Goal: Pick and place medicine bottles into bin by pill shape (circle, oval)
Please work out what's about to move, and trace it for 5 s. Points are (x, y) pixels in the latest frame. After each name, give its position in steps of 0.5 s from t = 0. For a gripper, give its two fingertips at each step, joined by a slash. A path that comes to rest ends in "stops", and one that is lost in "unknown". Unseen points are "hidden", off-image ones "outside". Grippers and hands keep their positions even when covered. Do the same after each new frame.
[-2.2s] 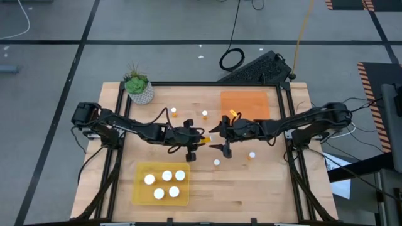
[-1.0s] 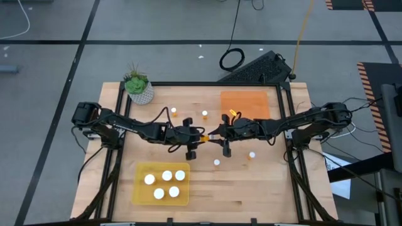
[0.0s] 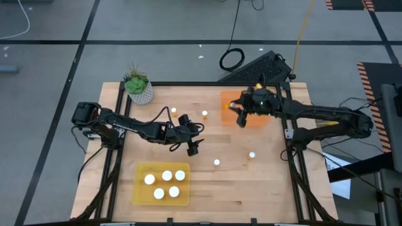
amber pill bottle with white cap: (230, 105) hidden hidden hidden (259, 102) hidden hidden hidden hidden hidden hidden
robot's left gripper: (200, 127)/(204, 139) (200, 128)/(204, 139) (200, 128)/(204, 139) (201, 128)/(204, 140) (200, 128)/(204, 140) (197, 119)/(202, 130) (199, 116)/(204, 126) (201, 115)/(206, 125) (202, 113)/(207, 122) (204, 115)/(206, 119) (204, 115)/(206, 119)
robot's right gripper: (229, 107)/(230, 103) (249, 99)/(251, 95) (256, 101)/(259, 97) (256, 103)/(259, 99) (255, 101)/(261, 95) (247, 101)/(253, 94) (240, 108)/(244, 100) (239, 110)/(242, 101) (239, 110)/(242, 101) (239, 110)/(242, 101) (230, 113)/(233, 105)

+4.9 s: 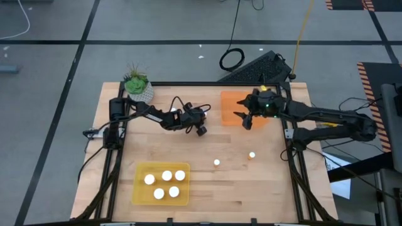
amber pill bottle with white cap: (205, 116) (205, 122) hidden hidden hidden hidden (220, 116) (231, 104) (241, 94) (243, 96) (244, 99)
robot's left gripper: (204, 115)/(205, 118) (204, 121)/(205, 125) (205, 124)/(206, 128) (206, 124)/(207, 128) (206, 124)/(207, 128) (203, 120)/(207, 129) stops
robot's right gripper: (234, 112)/(237, 103) (214, 123)/(216, 115) (204, 130)/(205, 120) (203, 128)/(204, 121) (203, 127)/(204, 122) (206, 126)/(206, 122) (216, 118)/(217, 114) (229, 104)/(230, 99) (238, 92)/(241, 88) (241, 97)/(243, 93) (242, 99)/(245, 96)

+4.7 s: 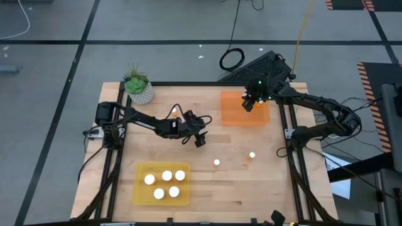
robot's left gripper: (203, 121)/(207, 131) (203, 121)/(208, 131) (203, 122)/(208, 132) (203, 122)/(207, 132) (193, 118)/(198, 129) (180, 123)/(186, 132) (170, 123)/(177, 131) (168, 114)/(176, 122) (168, 112)/(174, 120) stops
robot's right gripper: (242, 97)/(244, 93) (241, 100)/(244, 97) (240, 100)/(243, 96) (241, 97)/(246, 92) (239, 106)/(242, 98) (239, 111)/(241, 103) stops

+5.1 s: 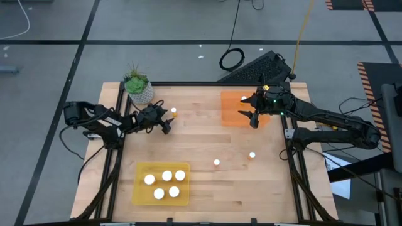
amber pill bottle with white cap: (174, 112) (174, 112) (174, 112) (175, 113) (178, 113) (188, 118) (202, 125) (207, 127) (207, 127) (207, 127) (210, 123)
robot's left gripper: (168, 111)/(174, 119) (170, 113)/(175, 119) (173, 113)/(178, 119) (175, 114)/(178, 118) (179, 114)/(181, 117) (192, 117)/(194, 121) (203, 124)/(204, 128) (210, 126)/(211, 131) stops
robot's right gripper: (238, 111)/(240, 101) (238, 110)/(240, 101) (238, 110)/(240, 101) (238, 110)/(240, 101) (232, 107)/(235, 99) (214, 125)/(215, 115) (206, 131)/(208, 120) (203, 132)/(205, 121) (205, 130)/(206, 121) stops

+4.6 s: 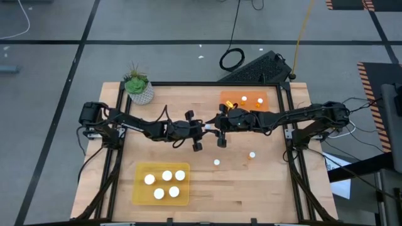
amber pill bottle with white cap: (207, 127) (211, 122) (214, 116) (218, 110) (226, 101) (231, 95) (229, 98) stops
robot's left gripper: (209, 126)/(210, 131) (209, 126)/(210, 131) (206, 124)/(209, 134) (204, 125)/(207, 135) (204, 125)/(207, 135) (205, 125)/(208, 135) (205, 125)/(208, 135) (205, 126)/(208, 135) (205, 126)/(208, 135) (205, 128)/(208, 137) (203, 130)/(206, 140)
robot's right gripper: (205, 129)/(206, 123) (205, 128)/(206, 123) (206, 127)/(207, 122) (216, 108)/(218, 103) (229, 92)/(232, 89) (228, 94)/(231, 91) (226, 96)/(229, 93) (225, 98)/(228, 95) (225, 97)/(229, 93) (229, 101)/(233, 96) (226, 135)/(226, 127)

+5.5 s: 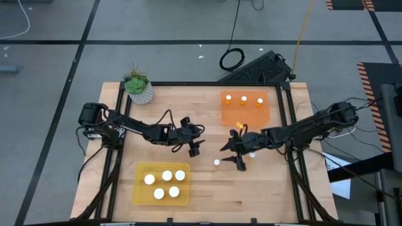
amber pill bottle with white cap: (217, 163) (217, 163) (217, 163) (217, 163) (217, 160) (220, 151) (225, 131) (230, 115) (233, 111) stops
robot's right gripper: (221, 158)/(220, 150) (218, 166)/(215, 156) (216, 168)/(213, 159) (215, 166)/(213, 159) (215, 165)/(213, 160) (217, 155)/(216, 150) (223, 134)/(223, 129) (227, 114)/(228, 109) (234, 107)/(235, 103) (232, 109)/(234, 105) (232, 111)/(233, 108)

